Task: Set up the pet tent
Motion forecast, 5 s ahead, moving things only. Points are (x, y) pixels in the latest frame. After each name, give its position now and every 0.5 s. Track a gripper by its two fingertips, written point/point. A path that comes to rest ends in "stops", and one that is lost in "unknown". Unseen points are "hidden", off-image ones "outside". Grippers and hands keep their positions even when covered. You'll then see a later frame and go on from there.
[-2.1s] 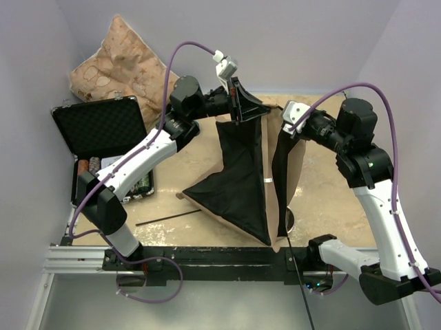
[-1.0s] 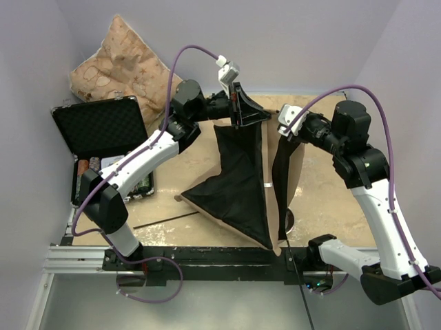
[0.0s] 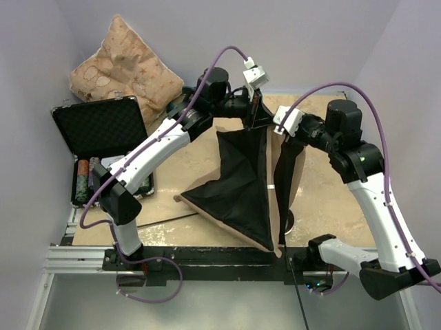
tan and black fabric pet tent: (248, 188) (243, 183) (243, 176) (263, 163) (246, 149) (235, 154) (233, 155) (233, 155) (237, 154) (249, 149) (255, 139)
thin black tent pole: (235, 193) (232, 193) (233, 191) (249, 183) (235, 175) (214, 175) (208, 176) (205, 177) (207, 171) (209, 154) (196, 141)
thin black tent pole: (278, 225) (272, 220) (271, 216) (292, 210) (275, 183) (253, 192) (248, 194) (248, 194) (249, 192) (254, 186) (265, 177)
robot's left gripper: (277, 121)/(277, 121) (226, 102)/(233, 113) (173, 126)/(184, 141) (170, 160)/(176, 177) (182, 151)/(191, 167) (179, 143)/(192, 156) (141, 110)/(159, 118) (115, 116)/(137, 118) (120, 121)/(140, 122) (120, 108)/(139, 110) (87, 55)/(109, 58)
robot's right gripper: (284, 122)/(284, 121) (282, 119)/(282, 118) (292, 106)/(293, 105) (312, 89)/(313, 89) (299, 81)/(310, 77) (316, 113)/(338, 101) (215, 127)/(223, 101) (168, 169)/(166, 147) (172, 161)/(172, 160) (197, 128)/(197, 128) (206, 109)/(207, 109)

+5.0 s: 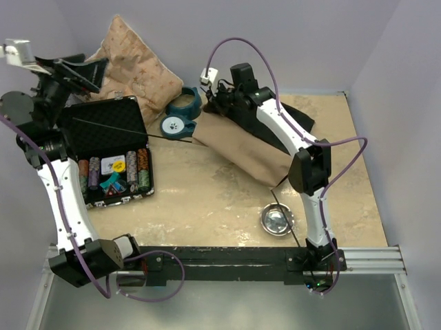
tan and black fabric pet tent: (255, 139) (234, 134) (234, 131) (249, 127) (253, 139) (248, 143) (247, 142) (248, 142) (248, 143) stops
thin black tent pole: (196, 141) (185, 131) (181, 124) (200, 121) (203, 122) (197, 119) (195, 114) (195, 114) (195, 118) stops
thin black tent pole: (265, 177) (244, 179) (240, 179) (253, 179) (240, 183) (229, 183) (227, 181) (228, 182) (230, 186) (232, 188) (232, 190)
robot's left gripper: (82, 54)/(104, 56) (65, 69)/(81, 62) (117, 91)/(128, 87) (138, 97)/(149, 93) (96, 67)/(114, 65) (98, 93)/(111, 93) (104, 83)/(117, 87) (85, 50)/(97, 52) (90, 43)/(99, 42) (86, 62)/(95, 60) (88, 50)/(96, 50)
robot's right gripper: (205, 109)/(206, 108) (184, 94)/(184, 94) (183, 89)/(183, 88) (194, 79)/(195, 79) (203, 92)/(204, 92) (203, 90)/(203, 90) (204, 82)/(205, 82) (202, 88)/(203, 87) (202, 92)/(203, 91) stops

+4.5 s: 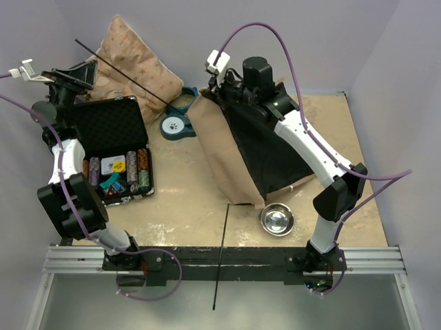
tan and black fabric pet tent: (249, 144) (249, 145) (251, 152) (257, 169) (259, 169) (265, 166) (270, 151) (264, 142) (261, 137) (263, 133) (263, 133)
thin black tent pole: (194, 120) (195, 121) (201, 129) (221, 156) (232, 162) (244, 165) (256, 157) (252, 150) (250, 147) stops
thin black tent pole: (232, 188) (232, 190) (232, 195) (232, 211) (238, 209) (250, 202) (263, 188) (259, 179) (257, 173) stops
robot's left gripper: (85, 62)/(94, 60) (88, 51)/(96, 50) (105, 46)/(105, 46) (154, 63)/(155, 63) (183, 90)/(184, 91) (191, 111)/(191, 111) (195, 118)/(196, 119) (197, 115)/(197, 116) (195, 121)/(195, 122) (192, 126)/(192, 127) (192, 126)/(192, 127)
robot's right gripper: (204, 93)/(204, 92) (203, 94)/(204, 94) (201, 103)/(201, 103) (197, 118)/(197, 117) (196, 116)/(196, 116) (198, 116)/(199, 116) (199, 117)/(199, 117) (192, 115)/(192, 114) stops

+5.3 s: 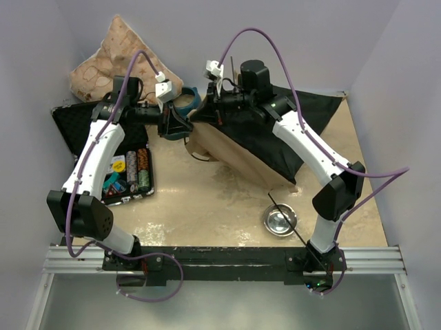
tan and black fabric pet tent: (263, 133) (263, 133) (263, 133) (263, 134) (265, 135) (267, 136) (269, 136) (270, 136) (271, 141) (270, 142) (266, 140)
thin black tent pole: (249, 144) (249, 145) (249, 145) (249, 146) (251, 146) (253, 147) (256, 148) (256, 148) (256, 151) (256, 151) (253, 149)
robot's left gripper: (193, 128)/(193, 129) (193, 130)/(193, 131) (193, 130)/(193, 131) (193, 131)/(193, 131) (194, 132)/(194, 132) (197, 133)/(197, 133) (199, 134)/(199, 134) (195, 133)/(197, 140) (189, 130)/(191, 141) (194, 130)/(194, 131) (193, 132)/(194, 132)
robot's right gripper: (190, 118)/(190, 117) (190, 120)/(190, 119) (190, 120)/(191, 119) (190, 121)/(190, 120) (193, 123)/(193, 122) (194, 124)/(194, 123) (196, 128)/(196, 127) (195, 124)/(195, 124) (195, 123)/(195, 122) (194, 124)/(194, 123) (204, 124)/(205, 111)

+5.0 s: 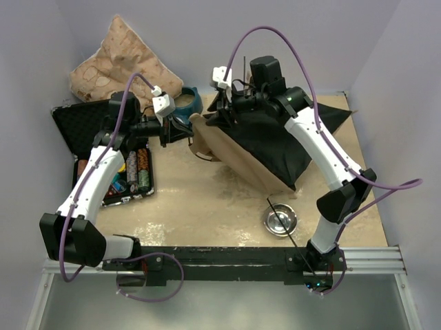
tan and black fabric pet tent: (266, 140) (265, 138) (267, 139) (273, 139) (272, 142) (269, 138) (269, 135) (271, 134) (271, 133) (271, 135) (278, 134)
thin black tent pole: (253, 149) (252, 148) (254, 149) (260, 149) (264, 153) (262, 150) (261, 147) stops
thin black tent pole: (260, 174) (259, 173) (261, 173) (267, 175) (265, 178) (255, 176) (247, 171) (248, 170) (247, 170) (248, 171) (254, 169)
robot's left gripper: (193, 132)/(193, 133) (193, 131)/(193, 132) (195, 133)/(195, 133) (199, 135)/(199, 135) (199, 128)/(199, 128) (199, 96)/(200, 96) (203, 86)/(203, 86) (203, 86)/(203, 87) (203, 87)/(203, 87) (199, 83)/(205, 91) (140, 80)/(152, 88)
robot's right gripper: (206, 123)/(207, 111) (202, 118)/(202, 118) (200, 122)/(200, 121) (201, 126)/(201, 126) (202, 128)/(205, 108) (239, 127)/(247, 101) (244, 189)/(242, 159) (248, 188)/(242, 160) (252, 185)/(248, 162) (242, 171)/(242, 171) (244, 140)/(245, 140)

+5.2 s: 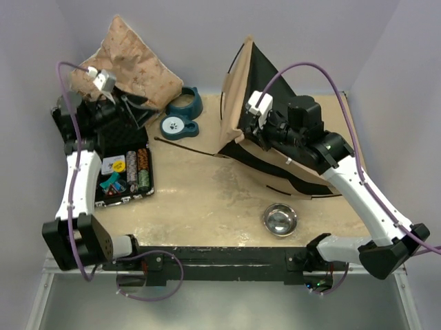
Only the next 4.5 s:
tan and black fabric pet tent: (280, 134) (277, 131) (276, 131) (276, 131) (275, 131) (275, 131) (275, 131) (274, 131) (272, 132) (270, 133)
thin black tent pole: (256, 168) (252, 167) (251, 167) (253, 167) (252, 167) (253, 168) (253, 168) (256, 169) (271, 174) (275, 175)
robot's left gripper: (147, 99)/(157, 109) (160, 122)/(166, 143) (157, 110)/(159, 117) (162, 106)/(163, 111) (164, 107)/(165, 114) (165, 113)/(166, 117) (165, 115)/(165, 117) (188, 109)/(188, 111) (218, 138)/(218, 139) (223, 155)/(223, 156)
robot's right gripper: (243, 133)/(243, 133) (237, 126)/(237, 125) (237, 124)/(238, 124) (237, 125)/(237, 124) (236, 125)/(236, 125) (236, 125)/(236, 124) (236, 125)/(236, 124) (230, 129)/(230, 129) (226, 127)/(226, 127) (223, 124)/(223, 124)

